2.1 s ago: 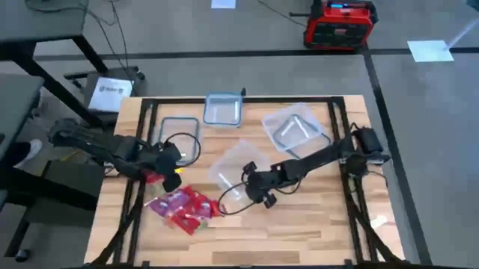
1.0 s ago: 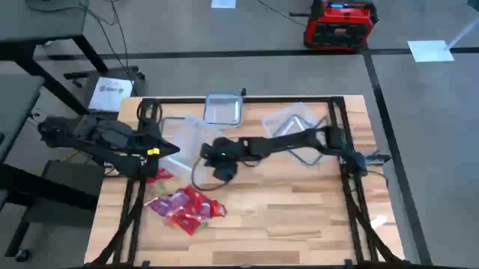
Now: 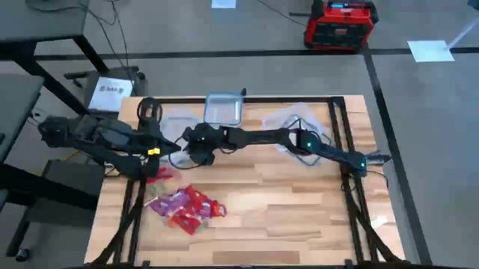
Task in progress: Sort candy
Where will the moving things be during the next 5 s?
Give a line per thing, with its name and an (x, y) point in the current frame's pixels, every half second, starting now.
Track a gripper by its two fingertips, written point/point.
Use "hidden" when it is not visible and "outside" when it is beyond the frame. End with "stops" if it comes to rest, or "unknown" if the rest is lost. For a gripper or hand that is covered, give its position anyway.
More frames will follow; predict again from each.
small container with blue-rimmed lid: (223, 110) (223, 110) (223, 110) (223, 110) (223, 110) (223, 110) (222, 126) (220, 152) (218, 179) (225, 184) (231, 189)
robot's left gripper: (180, 148)/(180, 148) (180, 148)/(180, 148) (179, 148)/(179, 148) (184, 147)/(184, 147) (205, 141)/(205, 141) (224, 107)/(224, 107) (230, 123)/(230, 123) (234, 163)/(234, 163) (219, 179)/(219, 179) (233, 180)/(233, 180) (243, 198)/(243, 198)
robot's right gripper: (185, 151)/(183, 149) (183, 157)/(179, 152) (193, 161)/(188, 151) (246, 180)/(242, 170) (261, 202)/(261, 191) (260, 198)/(261, 187) (260, 201)/(261, 190) (259, 201)/(260, 190) (251, 188)/(254, 177) (254, 190)/(256, 179) (258, 199)/(258, 189)

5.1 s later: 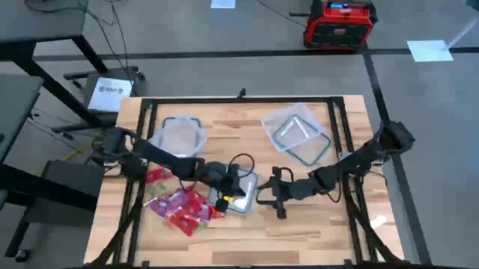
small container with blue-rimmed lid: (233, 191) (233, 191) (237, 191) (234, 183) (236, 183) (242, 183) (240, 175) (239, 172) (233, 178) stops
robot's left gripper: (245, 197)/(245, 197) (246, 188)/(246, 188) (246, 196)/(246, 196) (253, 182)/(253, 182) (249, 186)/(249, 186) (250, 197)/(250, 197) (253, 182)/(253, 182) (251, 184)/(251, 184) (251, 186)/(251, 186) (250, 183)/(250, 183) (239, 180)/(239, 180)
robot's right gripper: (257, 201)/(256, 189) (257, 196)/(257, 185) (266, 201)/(266, 191) (273, 204)/(273, 193) (270, 198)/(270, 188) (271, 200)/(272, 190) (268, 199)/(269, 189) (259, 201)/(260, 192) (253, 189)/(253, 180) (250, 197)/(248, 189) (250, 197)/(248, 190)

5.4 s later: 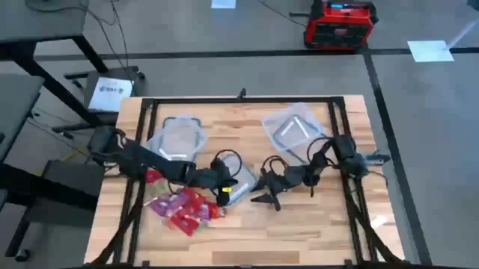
small container with blue-rimmed lid: (231, 179) (231, 179) (222, 179) (227, 176) (232, 174) (235, 173) (238, 172) (236, 173) (245, 175) stops
robot's left gripper: (237, 183)/(237, 183) (242, 188)/(242, 188) (244, 185)/(244, 185) (209, 177)/(209, 177) (221, 189)/(221, 189) (221, 177)/(221, 177) (222, 182)/(222, 182) (235, 176)/(235, 176) (246, 176)/(246, 176) (248, 175)/(248, 175) (247, 182)/(247, 182)
robot's right gripper: (249, 198)/(247, 191) (251, 208)/(246, 202) (257, 215)/(252, 209) (233, 189)/(232, 183) (243, 168)/(243, 162) (251, 177)/(251, 171) (251, 170)/(251, 164) (271, 186)/(270, 181) (266, 205)/(267, 197) (258, 203)/(258, 194) (261, 185)/(262, 178)

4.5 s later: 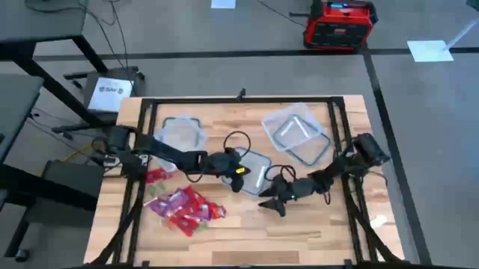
small container with blue-rimmed lid: (246, 171) (247, 172) (247, 172) (244, 172) (244, 170) (244, 165) (241, 160) (240, 159) (232, 167) (235, 169) (238, 172)
robot's left gripper: (248, 175)/(248, 175) (247, 182)/(247, 182) (247, 179)/(247, 179) (246, 175)/(246, 175) (245, 184)/(245, 184) (247, 178)/(247, 178) (247, 175)/(247, 175) (247, 174)/(247, 174) (247, 176)/(247, 176) (245, 175)/(245, 175) (251, 180)/(251, 180)
robot's right gripper: (258, 203)/(258, 194) (261, 185)/(262, 178) (263, 196)/(264, 190) (247, 204)/(249, 200) (255, 190)/(258, 187) (257, 191)/(260, 181) (256, 184)/(258, 173) (252, 182)/(255, 171) (250, 188)/(250, 179) (254, 198)/(250, 192) (262, 211)/(261, 206)

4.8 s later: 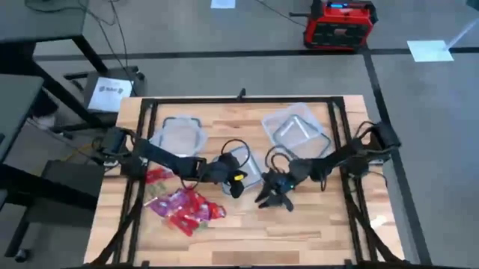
small container with blue-rimmed lid: (237, 170) (239, 175) (242, 177) (239, 177) (236, 177) (237, 175) (236, 174) (235, 175) (234, 173) (232, 172) (226, 172)
robot's left gripper: (247, 177)/(247, 177) (242, 180)/(242, 180) (242, 185)/(242, 185) (243, 186)/(243, 186) (242, 184)/(242, 184) (242, 184)/(242, 184) (235, 185)/(235, 185) (235, 187)/(235, 187) (235, 184)/(235, 184) (238, 183)/(238, 183) (214, 168)/(214, 168)
robot's right gripper: (258, 207)/(255, 202) (255, 206)/(255, 201) (253, 199)/(255, 190) (257, 193)/(257, 183) (256, 202)/(253, 193) (255, 202)/(252, 193) (253, 197)/(252, 187) (253, 196)/(250, 187) (250, 201)/(247, 195) (262, 211)/(259, 207) (239, 186)/(239, 181)

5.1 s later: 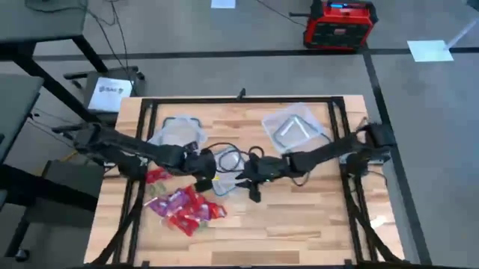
small container with blue-rimmed lid: (225, 172) (233, 170) (240, 160) (240, 160) (240, 171) (238, 174) (236, 181) (236, 181) (235, 186) (235, 186) (239, 184)
robot's left gripper: (207, 167)/(207, 167) (225, 187)/(225, 187) (234, 179)/(234, 179) (242, 165)/(242, 165) (239, 180)/(239, 180) (242, 180)/(242, 180) (246, 187)/(246, 187) (247, 185)/(247, 185) (252, 192)/(252, 192) (224, 196)/(224, 196) (221, 179)/(221, 179)
robot's right gripper: (235, 184)/(235, 179) (246, 167)/(247, 163) (267, 175)/(267, 170) (273, 197)/(273, 193) (268, 201)/(269, 195) (258, 186)/(260, 176) (257, 193)/(256, 183) (258, 205)/(254, 198) (266, 201)/(261, 193) (249, 185)/(249, 176) (252, 199)/(251, 191)

